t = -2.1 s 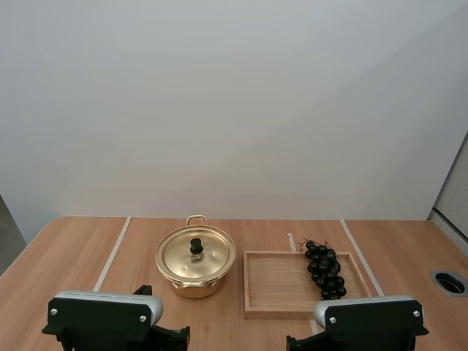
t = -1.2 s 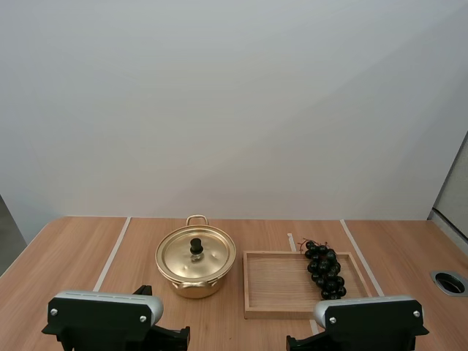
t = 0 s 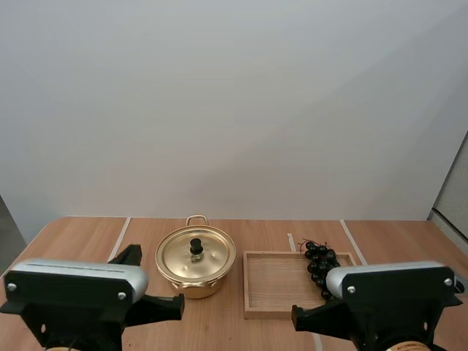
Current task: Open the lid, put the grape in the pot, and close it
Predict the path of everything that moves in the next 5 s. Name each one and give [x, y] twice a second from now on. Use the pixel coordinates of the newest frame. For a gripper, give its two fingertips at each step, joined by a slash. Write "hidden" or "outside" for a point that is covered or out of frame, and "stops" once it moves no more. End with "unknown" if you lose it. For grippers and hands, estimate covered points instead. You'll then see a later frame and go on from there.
gold pot lid with black knob: [196, 253] [196, 253] [196, 253] [196, 253] [196, 253] [196, 253] [195, 253] [192, 203] [190, 198] [189, 199] [185, 190]
robot's left gripper: [139, 263]/[139, 263] [123, 225]/[123, 225] [122, 213]/[168, 221] [176, 218]/[204, 236] [194, 229]/[217, 245] [192, 235]/[214, 252] [199, 242]/[208, 248] [196, 196]/[206, 204] [191, 185]/[201, 194] stops
robot's right gripper: [333, 280]/[333, 280] [346, 247]/[347, 247] [307, 262]/[351, 259] [304, 264]/[350, 262] [304, 264]/[350, 261] [304, 264]/[350, 261] [309, 265]/[356, 261] [317, 242]/[363, 239] [318, 262]/[356, 261] [312, 278]/[346, 276] [315, 279]/[338, 278]

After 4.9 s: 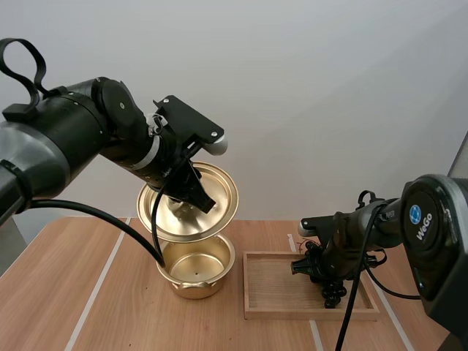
gold pot lid with black knob: [188, 202] [175, 142] [136, 87] [97, 33] [73, 0] [74, 1] [75, 3] [96, 29] [155, 161] [190, 224] [194, 244]
bunch of dark grapes: [325, 273] [328, 239] [278, 237] [229, 235] [198, 241] [196, 256] [197, 263] stops
robot's left gripper: [190, 187]/[200, 196] [175, 133]/[189, 144] outside outside outside outside outside outside/[107, 15] [148, 112]/[163, 125] [194, 211]/[203, 219] [200, 233]/[207, 240]
robot's right gripper: [314, 280]/[338, 278] [320, 240]/[342, 237] [242, 227]/[259, 212] [201, 234]/[215, 219] [194, 245]/[206, 231] [186, 253]/[210, 230] [203, 238]/[209, 232] [253, 229]/[253, 229] [313, 244]/[313, 244] [332, 258]/[332, 258] [332, 259]/[332, 259]

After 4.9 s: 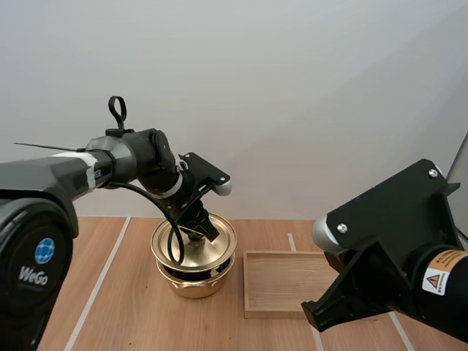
gold pot lid with black knob: [194, 242] [196, 249] stops
robot's left gripper: [198, 230]/[206, 237] [200, 240]/[208, 247] [200, 240]/[208, 248] [201, 244]/[208, 251] [194, 229]/[214, 250] [179, 196]/[207, 228] [168, 215]/[168, 215] [138, 227]/[138, 227] [120, 237]/[121, 237] [138, 261]/[138, 261] [146, 290]/[146, 290]
robot's right gripper: [332, 259]/[332, 259] [336, 258]/[336, 258] [337, 258]/[337, 258] [338, 258]/[338, 257] [338, 258]/[338, 257] [335, 255]/[335, 255] [336, 255]/[336, 255] [350, 238]/[351, 238] [353, 239]/[353, 239] [332, 274]/[332, 274] [334, 291]/[334, 291]

